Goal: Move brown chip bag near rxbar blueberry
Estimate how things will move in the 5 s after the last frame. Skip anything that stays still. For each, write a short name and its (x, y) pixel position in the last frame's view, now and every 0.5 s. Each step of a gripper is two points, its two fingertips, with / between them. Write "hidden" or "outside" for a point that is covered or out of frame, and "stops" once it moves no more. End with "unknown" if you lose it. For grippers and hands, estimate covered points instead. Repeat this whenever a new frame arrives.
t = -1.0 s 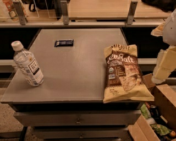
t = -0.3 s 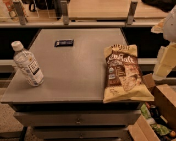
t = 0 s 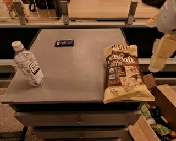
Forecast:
brown chip bag: (125, 74) (125, 74) (125, 74) (125, 74) (125, 74) (124, 75) (124, 76) (122, 70) (116, 58) (102, 43) (88, 30)
robot gripper: (153, 70)/(147, 25) (141, 62)/(134, 22) (130, 60)/(125, 26) (124, 61)/(122, 31) (121, 62)/(121, 38) (121, 60)/(122, 50) (123, 57)/(123, 55) (123, 50)/(123, 48) (121, 36)/(121, 34) (107, 22)/(107, 19) (91, 10)/(92, 8)

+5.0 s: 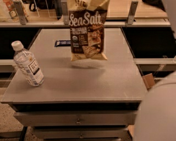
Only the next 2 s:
brown chip bag: (88, 30) (80, 25) (77, 22) (81, 25) (86, 29)
robot gripper: (91, 10)/(92, 8) (82, 5)/(83, 2) (79, 4)/(79, 1) (83, 8)/(84, 6) (89, 12)/(90, 10)

